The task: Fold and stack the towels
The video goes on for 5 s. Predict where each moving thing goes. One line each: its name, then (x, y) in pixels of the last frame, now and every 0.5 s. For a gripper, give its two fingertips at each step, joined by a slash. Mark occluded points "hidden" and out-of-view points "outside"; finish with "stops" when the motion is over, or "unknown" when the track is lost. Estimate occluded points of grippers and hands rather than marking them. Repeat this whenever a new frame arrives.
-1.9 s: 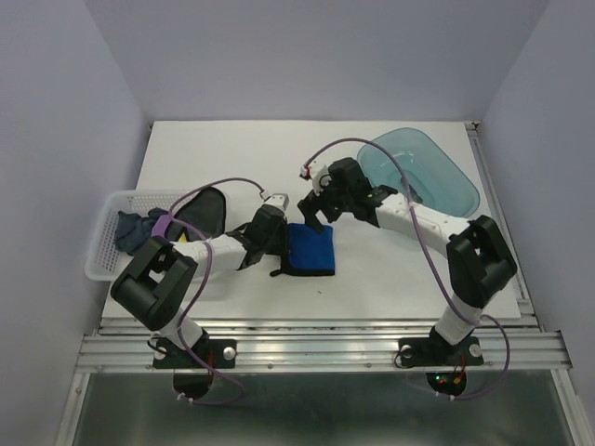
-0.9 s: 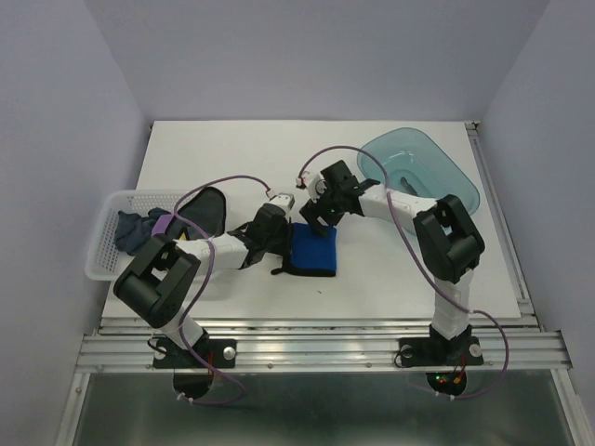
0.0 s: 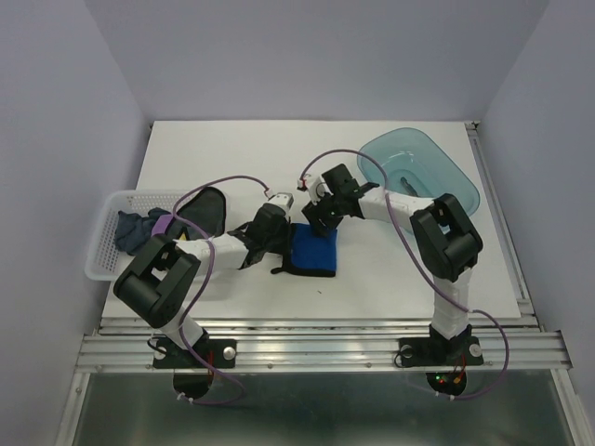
blue towel: (310, 250) (316, 249) (337, 219) (360, 189) (378, 162) (388, 167) (395, 180) (399, 182) stops
robot's left gripper: (290, 242)/(291, 242) (281, 233)/(299, 235) (265, 224)/(293, 224) (259, 225)/(288, 224) (257, 226)/(286, 225) (257, 227)/(286, 226) (257, 230)/(286, 229) (251, 203)/(282, 200) (230, 209)/(260, 199) (218, 214)/(248, 202) (209, 225)/(239, 210)
robot's right gripper: (313, 234)/(321, 224) (326, 233)/(326, 233) (347, 197)/(347, 197) (372, 155)/(372, 155) (391, 141)/(391, 141) (398, 153)/(398, 153) (406, 166)/(407, 165) (395, 171)/(421, 163) (385, 156)/(411, 152) (377, 171)/(402, 170) (381, 173)/(407, 172)

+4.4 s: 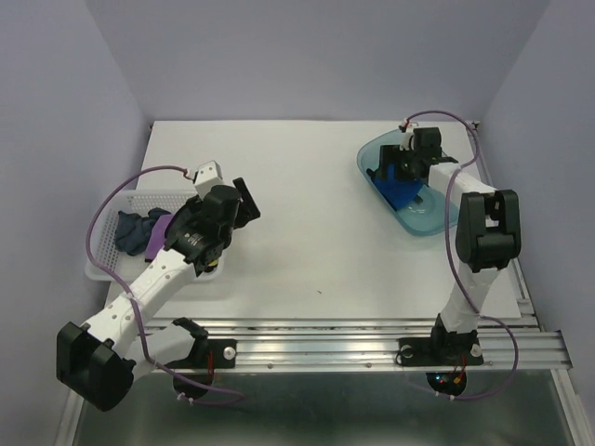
yellow and dark grey towel: (198, 226) (198, 226) (198, 226) (198, 226) (198, 226) (198, 226) (198, 226) (200, 219) (210, 179) (298, 187) (304, 240)
robot's left gripper: (220, 213)/(250, 202) (211, 224)/(240, 210) (197, 219)/(224, 201) (181, 209)/(207, 192) (187, 239)/(207, 216) (194, 252)/(212, 228) (207, 241)/(207, 241) (195, 218)/(195, 218) (197, 144)/(197, 144) (301, 149)/(301, 149) (263, 261)/(290, 253)
robot's right gripper: (377, 175)/(401, 173) (381, 174)/(407, 174) (391, 145)/(419, 146) (394, 173)/(421, 178) (390, 175)/(416, 181) (391, 176)/(417, 182) (393, 176)/(419, 183) (393, 176)/(419, 183) (396, 170)/(422, 178) (398, 175)/(424, 185) (370, 196)/(397, 200)

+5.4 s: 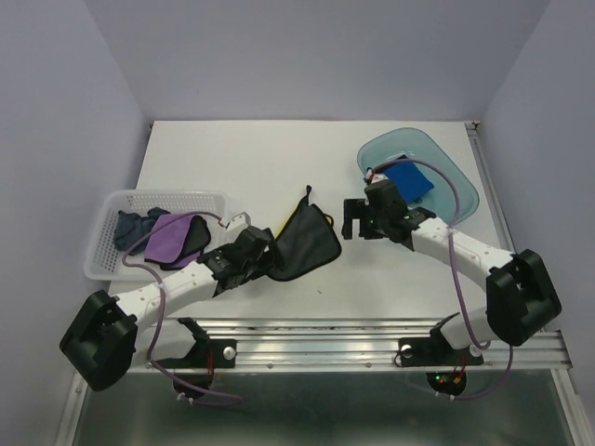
yellow and dark grey towel: (304, 240) (304, 240) (313, 241) (319, 242) (319, 243) (320, 246) (317, 238) (310, 194) (324, 193) (331, 258) (312, 235)
robot's left gripper: (257, 270)/(283, 258) (257, 267)/(283, 253) (260, 269)/(286, 257) (268, 267)/(290, 260) (278, 261)/(289, 258) (288, 262)/(288, 262) (275, 233)/(275, 233) (255, 171)/(255, 171) (255, 180)/(255, 180) (274, 216)/(274, 216) (257, 202)/(257, 202)
robot's right gripper: (343, 231)/(372, 229) (332, 245)/(352, 242) (351, 248)/(354, 248) (351, 248)/(353, 248) (351, 248)/(353, 248) (354, 251)/(355, 251) (360, 223)/(360, 223) (360, 161)/(360, 161) (381, 169)/(381, 169) (384, 201)/(384, 201) (365, 203)/(365, 203)

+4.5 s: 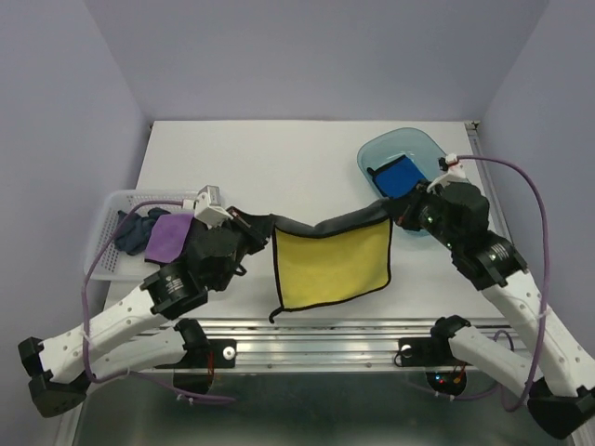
yellow and dark grey towel: (331, 258) (312, 235) (307, 234) (306, 236) (305, 237) (305, 237) (305, 237) (305, 237) (308, 237) (322, 238) (329, 237)
robot's left gripper: (273, 216)/(273, 216) (257, 202)/(257, 202) (254, 205)/(254, 205) (254, 225)/(254, 225) (253, 229)/(253, 229) (253, 239)/(253, 239) (248, 239)/(262, 232) (250, 234)/(266, 227) (249, 235)/(271, 226) (259, 234)/(284, 225) (276, 238)/(289, 234)
robot's right gripper: (384, 201)/(384, 201) (365, 203)/(365, 203) (359, 209)/(359, 209) (356, 231)/(356, 231) (354, 239)/(354, 239) (353, 243)/(354, 243) (349, 242)/(359, 245) (348, 241)/(359, 243) (350, 237)/(353, 238) (370, 238)/(370, 238) (377, 230)/(377, 230)

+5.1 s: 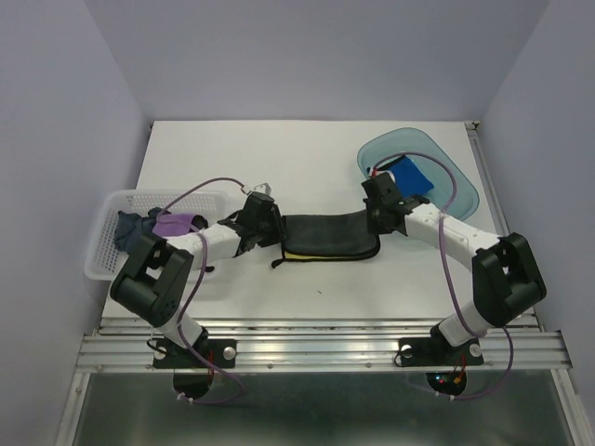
yellow and dark grey towel: (330, 237) (325, 239) (317, 238) stops
robot's left gripper: (280, 238)/(288, 235) (290, 241)/(290, 241) (293, 242)/(293, 242) (293, 242)/(293, 242) (293, 242)/(293, 241) (276, 241)/(295, 236) (282, 238)/(308, 233) (286, 240)/(294, 238) stops
robot's right gripper: (376, 229)/(376, 229) (355, 232)/(355, 232) (319, 226)/(319, 226) (299, 233)/(299, 233) (296, 236)/(297, 236) (284, 224)/(307, 226) (305, 204)/(329, 208) (304, 224)/(326, 228) (304, 226)/(324, 229) (308, 249)/(327, 253) (317, 237)/(340, 239)

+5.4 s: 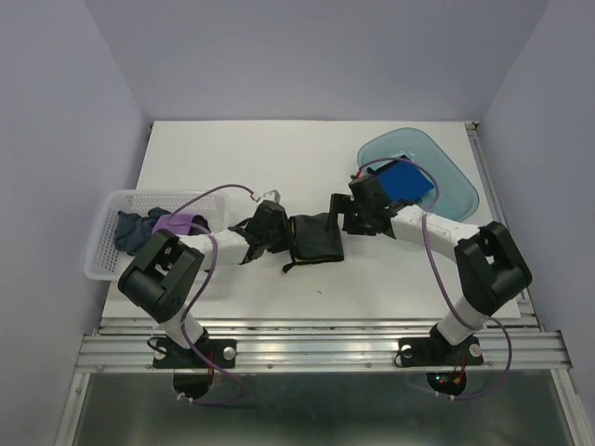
blue towel: (403, 182) (403, 182) (403, 182) (403, 182) (403, 182) (403, 182) (403, 182) (405, 181) (410, 180) (411, 177) (415, 177)
yellow and dark grey towel: (316, 239) (317, 239) (321, 233) (343, 204) (375, 180) (387, 178) (388, 180) (390, 179) (397, 176) (401, 174) (402, 171)
robot's left gripper: (290, 243)/(297, 242) (291, 244)/(298, 242) (288, 244)/(300, 241) (276, 234)/(301, 227) (265, 234)/(292, 227) stops
robot's right gripper: (327, 228)/(352, 230) (330, 237)/(345, 238) (334, 237)/(334, 237) (350, 195)/(350, 195) (389, 167)/(389, 167) (400, 167)/(400, 167) (401, 176)/(401, 176) (404, 175)/(404, 175) (410, 175)/(410, 175) (414, 172)/(414, 172) (415, 158)/(415, 158)

